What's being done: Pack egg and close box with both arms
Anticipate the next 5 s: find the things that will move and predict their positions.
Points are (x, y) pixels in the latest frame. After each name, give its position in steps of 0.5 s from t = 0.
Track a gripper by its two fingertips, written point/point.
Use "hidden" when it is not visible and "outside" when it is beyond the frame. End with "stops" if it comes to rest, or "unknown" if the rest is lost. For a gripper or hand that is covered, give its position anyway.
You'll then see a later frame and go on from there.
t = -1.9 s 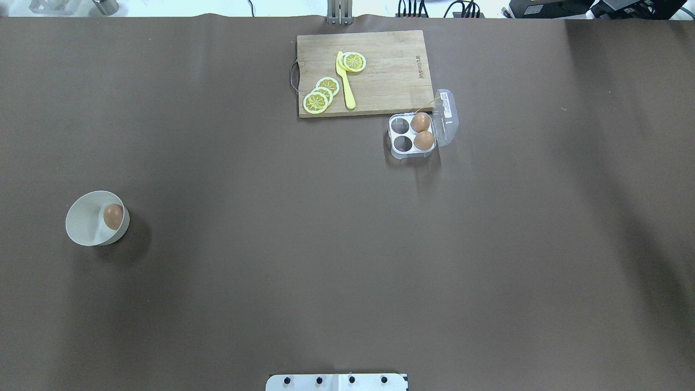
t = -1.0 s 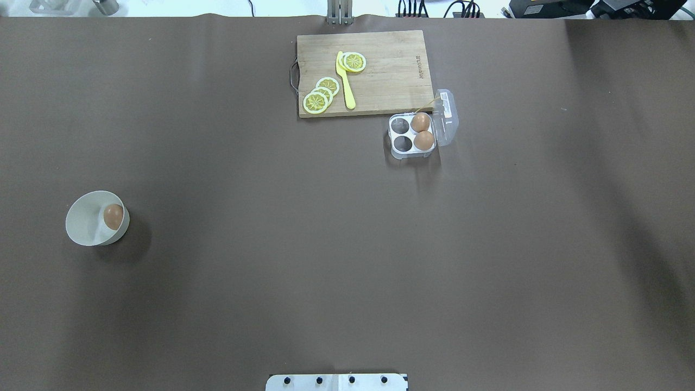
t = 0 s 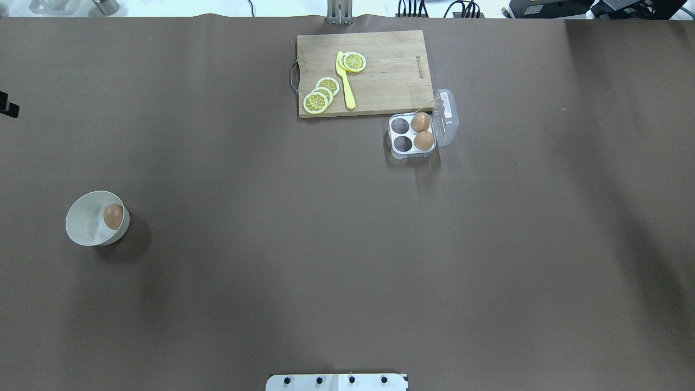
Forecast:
robot's left gripper: outside/(14, 112) (18, 123)/(64, 126) (40, 159)/(83, 162) (58, 193)/(99, 197) (72, 210)/(111, 214) (81, 214)/(114, 218) (81, 215)/(112, 219) (83, 214)/(114, 218) stops

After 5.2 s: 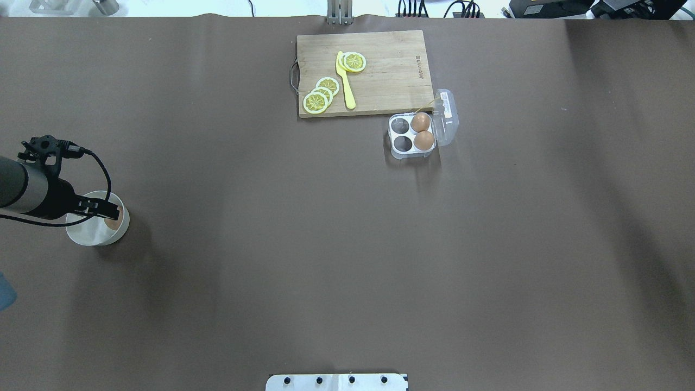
brown egg: (113, 216) (114, 216) (114, 215) (112, 214) (109, 213) (106, 213) (109, 216) (109, 216) (113, 210) (127, 187) (171, 153)
robot's left gripper: (88, 212)/(120, 216) (88, 218)/(119, 222) (88, 218)/(119, 222) (90, 218)/(121, 221) (91, 217)/(122, 221) (98, 214)/(127, 218) (104, 214)/(127, 217) (107, 214)/(126, 217) (111, 212)/(130, 214) (128, 180)/(147, 182) (190, 136)/(211, 138)

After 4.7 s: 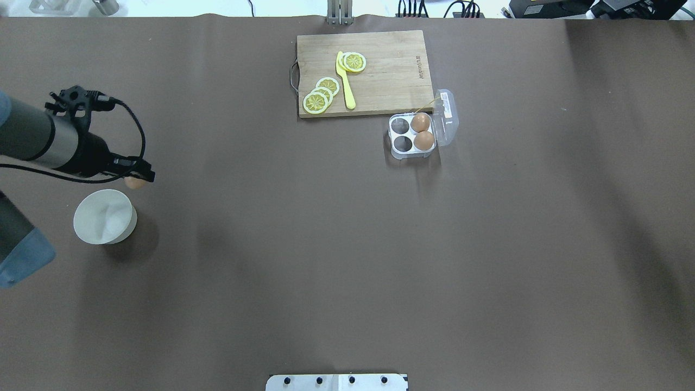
brown egg: (136, 177) (190, 141) (254, 125) (320, 113) (360, 106) (368, 125) (380, 125) (395, 125) (402, 133) (407, 133) (404, 127)
robot's left gripper: (148, 162)/(168, 164) (213, 124)/(234, 125) (286, 111)/(307, 113) (339, 104)/(360, 108) (355, 102)/(375, 110) (363, 118)/(379, 129) (381, 113)/(397, 126) (391, 115)/(406, 129) (392, 128)/(405, 143) (401, 125)/(414, 140) (398, 114)/(411, 129)

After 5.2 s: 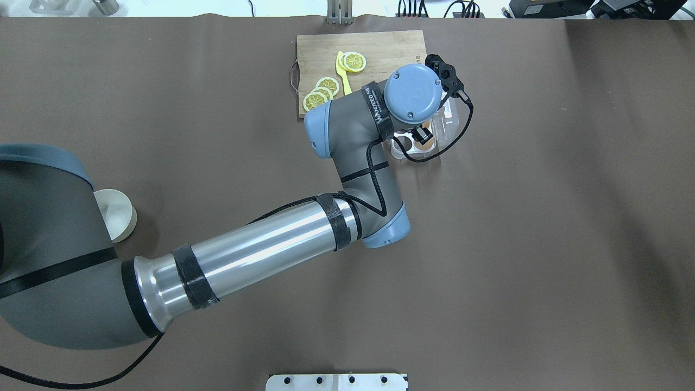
robot's left gripper: (396, 110)/(409, 126) (395, 107)/(408, 122) (397, 106)/(410, 121) (395, 103)/(414, 124) (391, 95)/(416, 123) (334, 80)/(365, 109) (221, 80)/(258, 105) (97, 90)/(140, 106) outside/(41, 109) outside outside
robot's right gripper: outside outside outside outside outside outside outside outside outside (694, 141)/outside (691, 139)/outside

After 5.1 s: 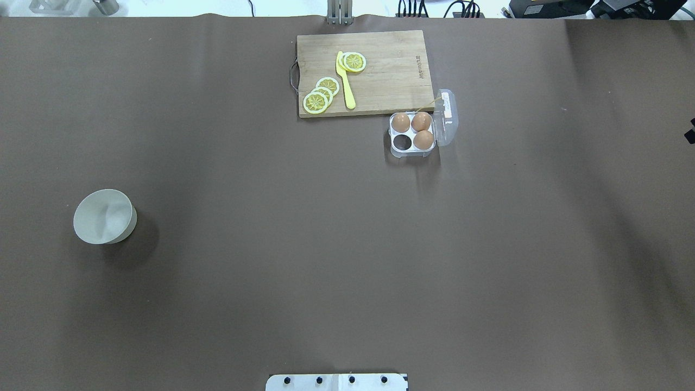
robot's right gripper: (691, 139)/outside (689, 139)/outside (687, 140)/outside (686, 141)/outside (683, 143)/outside (626, 124)/(664, 113) (578, 109)/(590, 106) (532, 97)/(532, 97) (498, 96)/(498, 96) (463, 103)/(463, 103) (441, 106)/(441, 106)

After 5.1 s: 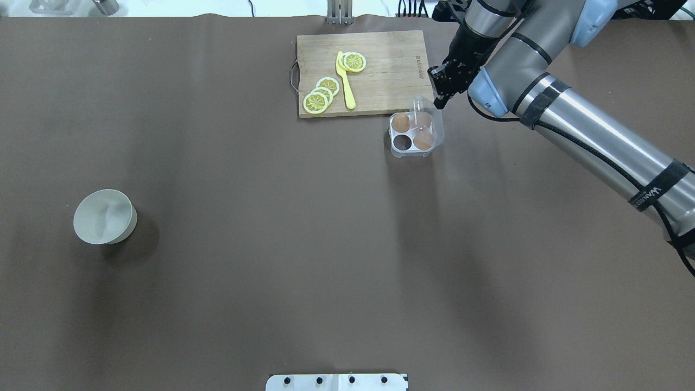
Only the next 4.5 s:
robot's right gripper: (437, 105)/(437, 105) (426, 95)/(426, 95) (455, 76)/(465, 76) (513, 62)/(545, 63) (580, 67)/(618, 68) (652, 84)/(694, 82) outside outside outside outside

